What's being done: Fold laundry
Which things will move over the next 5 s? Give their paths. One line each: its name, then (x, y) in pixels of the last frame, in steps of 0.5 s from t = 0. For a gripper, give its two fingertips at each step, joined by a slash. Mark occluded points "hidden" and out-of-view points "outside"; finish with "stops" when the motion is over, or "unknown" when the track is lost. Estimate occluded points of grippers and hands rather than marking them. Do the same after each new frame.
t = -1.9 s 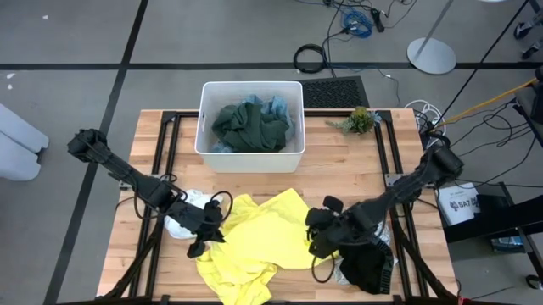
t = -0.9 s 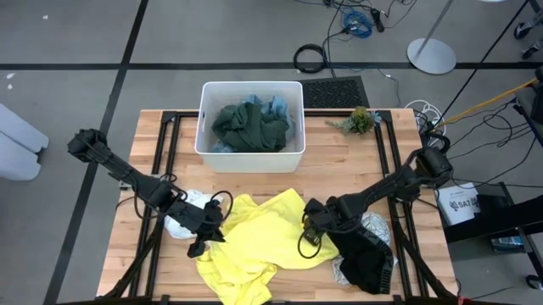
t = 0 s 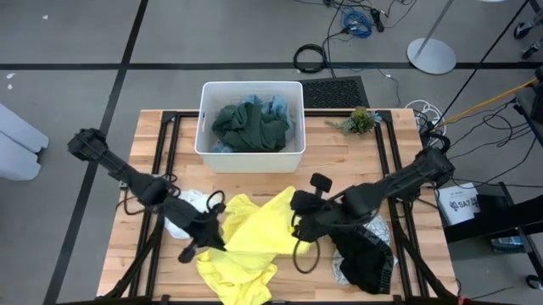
yellow t-shirt: (255, 239) (246, 228) (231, 187) (220, 166) (227, 224) (235, 225) (243, 226) (247, 226) stops
robot's left gripper: (226, 251)/(225, 252) (204, 223)/(203, 225) (129, 137)/(127, 138) (133, 153)/(132, 154) (163, 261)/(161, 261) outside (194, 241)/(193, 242) (210, 206)/(210, 207) (211, 200)/(211, 202) (201, 197)/(201, 206) (217, 200)/(215, 210)
robot's right gripper: (292, 202)/(292, 202) (298, 165)/(298, 165) (323, 108)/(323, 108) (308, 134)/(308, 134) (295, 213)/(295, 213) (308, 272)/(308, 272) (303, 214)/(303, 214) (303, 198)/(303, 198) (306, 196)/(306, 196) (300, 222)/(304, 215) (296, 227)/(304, 212)

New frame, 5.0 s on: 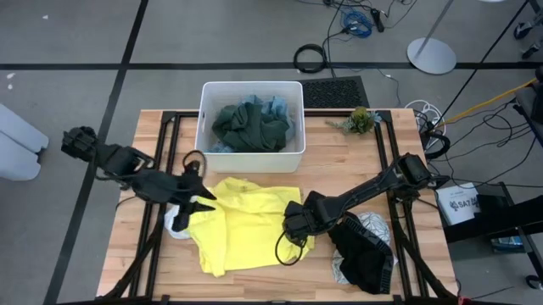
robot's left gripper: (217, 200)/(215, 210) (225, 207)/(222, 218) (226, 206)/(223, 217) (213, 207)/(208, 219) (211, 209)/(206, 221) (211, 210)/(206, 221) (211, 210)/(206, 221) (219, 226)/(214, 237) (236, 251)/(231, 259) (243, 248)/(239, 256) (246, 246)/(239, 259)
robot's right gripper: (296, 227)/(304, 212) (306, 226)/(314, 214) (311, 220)/(311, 220) (326, 207)/(326, 206) (272, 228)/(272, 228) (250, 244)/(250, 243) (251, 258)/(252, 248) (256, 243)/(257, 230) (275, 234)/(278, 219) stops

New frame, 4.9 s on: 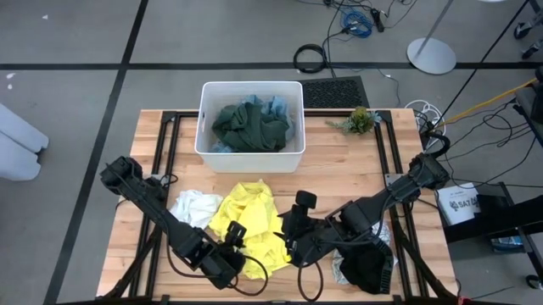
yellow t-shirt: (251, 228) (251, 228) (252, 227) (254, 226) (256, 224) (255, 222) (255, 220) (253, 191) (249, 119) (267, 111) (269, 115)
robot's left gripper: (246, 247)/(239, 259) (246, 241)/(238, 255) (246, 245)/(236, 256) (255, 241)/(247, 251) (253, 243)/(252, 243) (252, 238)/(252, 239) (250, 219)/(249, 219) (242, 180)/(243, 181) (228, 94)/(229, 95) (256, 86)/(257, 87) (261, 84)/(261, 85)
robot's right gripper: (275, 231)/(278, 217) (275, 231)/(278, 217) (275, 231)/(278, 217) (275, 231)/(278, 216) (275, 231)/(278, 216) (278, 232)/(281, 218) (286, 240)/(288, 225) (287, 243)/(289, 228) (283, 228)/(285, 213) (303, 171)/(310, 159) (317, 155)/(326, 145)

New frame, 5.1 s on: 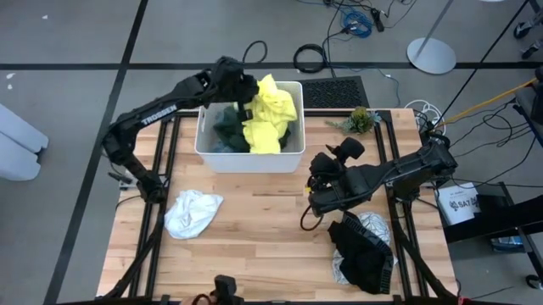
yellow t-shirt: (269, 115) (270, 123) (266, 126) (267, 125) (265, 125) (264, 128) (262, 140) (262, 140) (264, 130) (265, 125) (265, 125)
white plastic bin: (251, 127) (251, 127) (251, 127) (251, 127) (251, 127) (252, 132) (252, 145) (252, 145) (253, 134) (253, 128) (253, 128)
robot's left gripper: (257, 92)/(257, 93) (254, 121)/(254, 121) (249, 127)/(249, 129) (248, 112)/(248, 118) (228, 114)/(229, 121) (224, 162)/(223, 167) (222, 155)/(222, 161) (224, 201)/(222, 207) (218, 167)/(219, 172) (220, 168)/(221, 174) (231, 212)/(230, 220)
robot's right gripper: (318, 155)/(327, 145) (318, 155)/(327, 145) (316, 153)/(326, 144) (316, 153)/(326, 144) (314, 154)/(323, 145) (314, 165)/(322, 155) (303, 177)/(310, 166) (302, 178)/(309, 167) (302, 178)/(308, 166) (302, 185)/(308, 173) (330, 222)/(338, 212)

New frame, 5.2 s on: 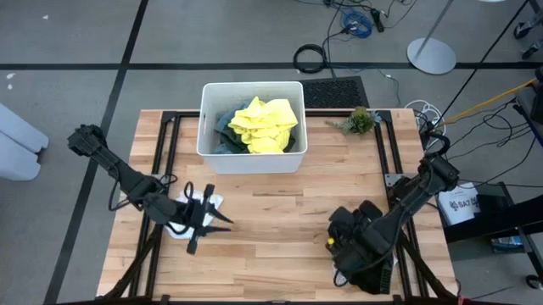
black underwear: (363, 255) (363, 255) (334, 249) (268, 235) (265, 246) stops
robot's left gripper: (234, 224)/(231, 231) (235, 239)/(233, 246) (234, 241)/(231, 248) (235, 237)/(233, 244) (248, 232)/(247, 239) (260, 225)/(259, 239) (266, 228)/(265, 241) (268, 232)/(266, 244) (266, 237)/(266, 238) (261, 226)/(261, 226) (236, 228)/(236, 228)
robot's right gripper: (338, 227)/(347, 218) (344, 227)/(352, 220) (325, 211)/(325, 211) (274, 227)/(274, 227) (270, 230)/(270, 230) (271, 240)/(271, 240) (266, 241)/(266, 241) (265, 242)/(265, 242) (268, 241)/(268, 241) (273, 238)/(274, 229) (291, 229)/(296, 216)

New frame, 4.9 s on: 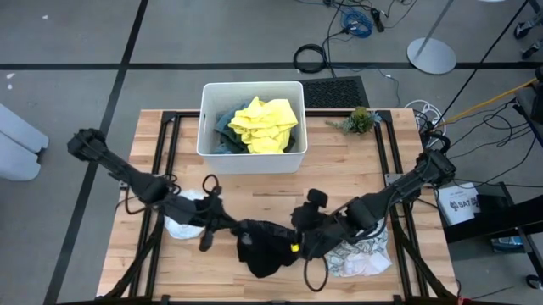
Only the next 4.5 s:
black underwear: (266, 247) (264, 247) (264, 247) (260, 248) (259, 243) (266, 224) (262, 228) (260, 237) stops
robot's left gripper: (240, 225)/(240, 225) (233, 229)/(233, 230) (233, 229)/(233, 230) (233, 229)/(233, 229) (233, 228)/(233, 229) (233, 210)/(233, 211) (250, 231)/(250, 231) (250, 239)/(250, 240) (254, 240)/(254, 240) (258, 241)/(258, 242)
robot's right gripper: (287, 230)/(290, 217) (300, 228)/(308, 220) (295, 239)/(302, 233) (297, 245)/(300, 240) (288, 237)/(288, 237) (291, 202)/(291, 202) (271, 233)/(271, 233) (262, 243)/(262, 242) (257, 246)/(257, 238) (253, 249)/(253, 236)

